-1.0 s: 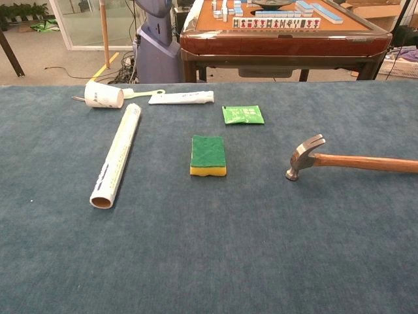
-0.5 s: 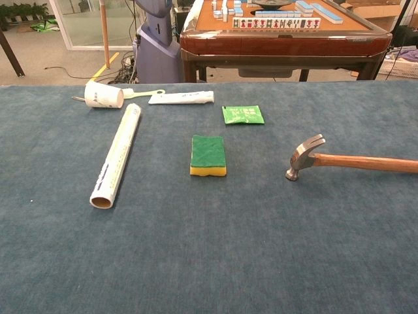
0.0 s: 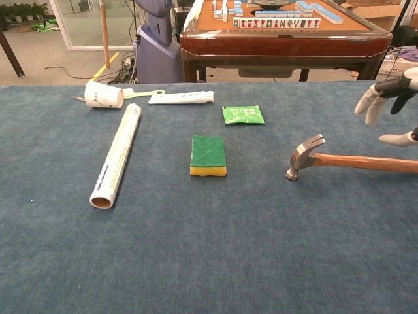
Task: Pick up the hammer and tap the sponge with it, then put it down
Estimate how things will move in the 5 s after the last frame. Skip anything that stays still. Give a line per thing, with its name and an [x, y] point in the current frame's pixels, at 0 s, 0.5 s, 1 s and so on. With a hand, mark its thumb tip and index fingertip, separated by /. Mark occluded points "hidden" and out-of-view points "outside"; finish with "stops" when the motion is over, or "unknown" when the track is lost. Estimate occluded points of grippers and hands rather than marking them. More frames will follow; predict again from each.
wooden-handled claw hammer: [361, 162] [361, 162] [361, 162] [361, 163] [362, 164] [361, 164] [363, 153] [362, 137] [349, 112] [321, 106] [298, 109]
right robot hand: [380, 139]/[357, 113] [349, 164]/[329, 142] [340, 174]/[322, 155] [341, 166]/[325, 155] [341, 166]/[327, 157] [342, 165]/[328, 154] [343, 157]/[330, 148] [344, 141]/[330, 132] [328, 116]/[315, 106] [295, 113]/[282, 104] [270, 117]/[258, 108]

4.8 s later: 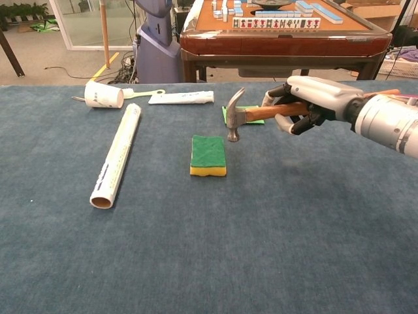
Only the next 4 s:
wooden-handled claw hammer: [306, 108] [287, 111] [277, 119] [275, 124] [278, 123] [290, 119] [340, 112] [359, 151] [361, 172]
right robot hand: [277, 116]/[265, 107] [260, 119]/[248, 109] [250, 126]/[239, 117] [250, 133]/[238, 124] [251, 132]/[240, 123] [262, 127]/[251, 118] [312, 117]/[300, 107] [341, 139]/[329, 104] [370, 138]/[360, 82]

